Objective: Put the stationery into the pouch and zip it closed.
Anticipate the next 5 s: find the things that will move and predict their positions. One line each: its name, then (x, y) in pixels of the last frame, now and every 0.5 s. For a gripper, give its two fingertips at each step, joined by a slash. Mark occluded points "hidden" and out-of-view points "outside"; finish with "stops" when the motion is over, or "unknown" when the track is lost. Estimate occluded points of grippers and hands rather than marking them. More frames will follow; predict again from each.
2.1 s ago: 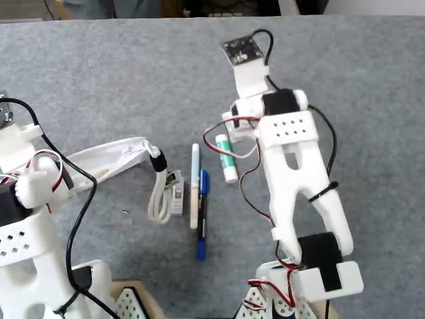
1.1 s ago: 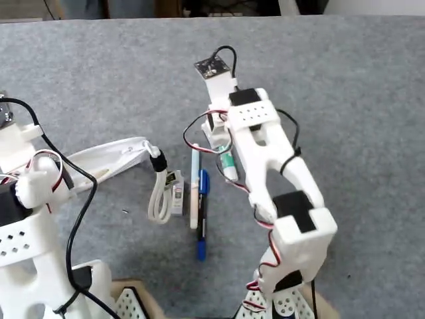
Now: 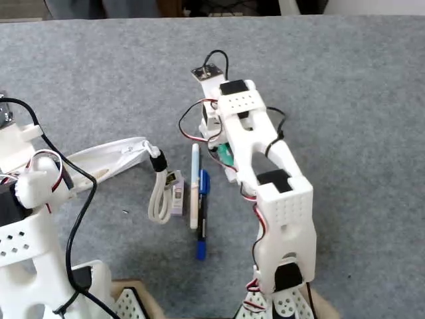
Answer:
green and white glue stick: (227, 158) (211, 137) (195, 116) (179, 94) (147, 97) (106, 131) (104, 135) (93, 133) (91, 135) (89, 137) (94, 134)
right gripper: (216, 152)/(231, 146) (198, 132)/(214, 123) (180, 113)/(197, 101) (161, 94)/(181, 79) (127, 95)/(147, 77) (82, 130)/(105, 111) (81, 135)/(103, 116) (72, 131)/(93, 114) (70, 132)/(91, 115) (69, 133)/(88, 116) (73, 129)/(100, 107)

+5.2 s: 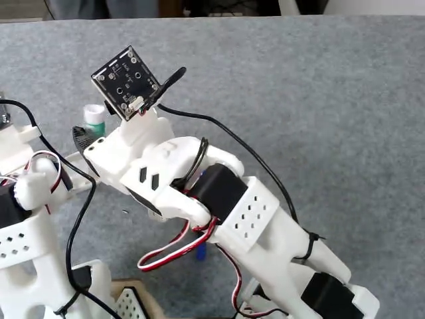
green and white glue stick: (96, 133) (98, 150) (82, 177) stops
right gripper: (74, 128)/(106, 102) (80, 130)/(111, 100) (100, 136)/(130, 104) (133, 139)/(163, 114) (167, 142)/(196, 124) (179, 152)/(207, 141) (181, 163)/(207, 158) (182, 166)/(206, 163) (190, 164)/(211, 164) (188, 165)/(205, 165) (187, 160)/(200, 160)

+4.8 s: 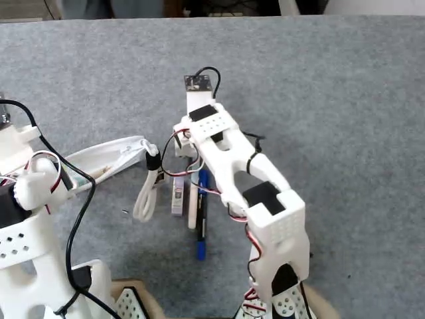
pastel pen: (194, 186) (191, 177) (188, 167) (188, 147) (193, 111) (188, 86) (139, 105) (91, 124) (87, 126) (94, 123) (98, 127)
right gripper: (187, 166)/(202, 166) (185, 152)/(198, 152) (184, 137)/(195, 137) (184, 114)/(195, 113) (187, 77)/(201, 74) (178, 52)/(194, 46) (117, 73)/(135, 62) (57, 95)/(76, 79) (54, 95)/(72, 79) (65, 89)/(83, 75) (76, 94)/(94, 81)

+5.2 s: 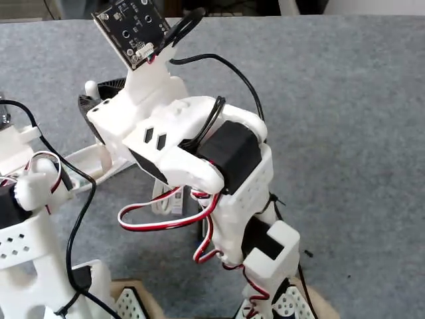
pastel pen: (100, 130) (102, 155) (102, 171) (101, 171) (101, 171) (101, 171) (101, 171) (100, 172) (95, 175) (92, 178) (91, 180)
small lilac eraser: (177, 195) (177, 195) (177, 195) (177, 195) (177, 195) (177, 195) (177, 195) (171, 199) stops
white zipper pouch: (104, 163) (104, 163) (104, 163) (104, 163) (104, 163) (104, 163) (104, 163) (103, 163) (96, 168) (93, 169) (92, 171)
left gripper: (66, 192)/(71, 189) (66, 192)/(71, 189) (66, 192)/(71, 189) (66, 192)/(71, 189) (66, 192)/(71, 189) (66, 192)/(71, 189) (66, 192)/(71, 189) (66, 192)/(70, 189) (60, 191)/(64, 187) (57, 188)/(62, 185) (56, 187)/(60, 183)
right gripper: (80, 97)/(99, 85) (84, 95)/(119, 79) (133, 69)/(180, 56) (210, 55)/(256, 50) (224, 113)/(268, 106) (214, 150)/(253, 137) (187, 173)/(220, 150) (167, 193)/(195, 171) (162, 189)/(197, 166) (159, 197)/(192, 177) (157, 204)/(177, 190)

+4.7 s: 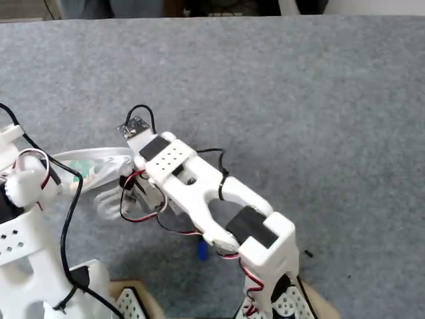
green and white glue stick: (80, 170) (80, 172) (80, 172) (87, 167) (94, 163) stops
pastel pen: (91, 179) (91, 180) (91, 180) (100, 173) (108, 170) stops
small lilac eraser: (170, 199) (168, 201) (167, 203) (181, 191) (204, 164) (186, 141) (141, 123) (113, 115) (112, 120) (112, 124) (111, 128)
white zipper pouch: (92, 169) (92, 171) (92, 171) (103, 162) (113, 157) stops
left gripper: (56, 187)/(60, 183) (56, 187)/(60, 183) (56, 187)/(60, 183) (66, 184)/(71, 181) (77, 182)/(81, 178) (80, 181)/(85, 178) stops
right gripper: (158, 201)/(191, 181) (157, 205)/(172, 194) (158, 205)/(171, 195) (173, 194)/(187, 185) (196, 169)/(212, 162) (179, 149)/(197, 142) (135, 136)/(154, 125) (108, 131)/(128, 117) (106, 136)/(127, 122) (104, 140)/(125, 128) (107, 144)/(126, 130)

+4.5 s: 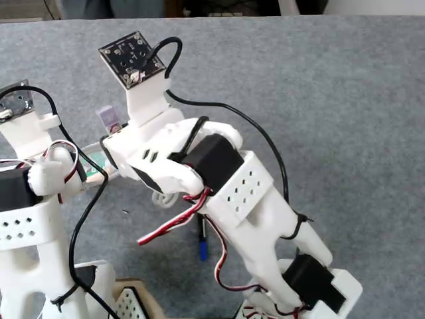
small lilac eraser: (112, 124) (111, 128) (111, 131) (106, 138) (100, 146) (96, 151) (93, 151) (91, 152) (93, 164) (94, 171) (94, 171)
right gripper: (104, 140)/(125, 128) (107, 144)/(126, 130) (110, 147)/(126, 133) (111, 151)/(124, 139) (113, 155)/(121, 145) (114, 158)/(118, 149) (110, 158)/(114, 148) (114, 153)/(123, 140) (150, 128)/(178, 111) (185, 114)/(226, 98) (207, 137)/(245, 125)

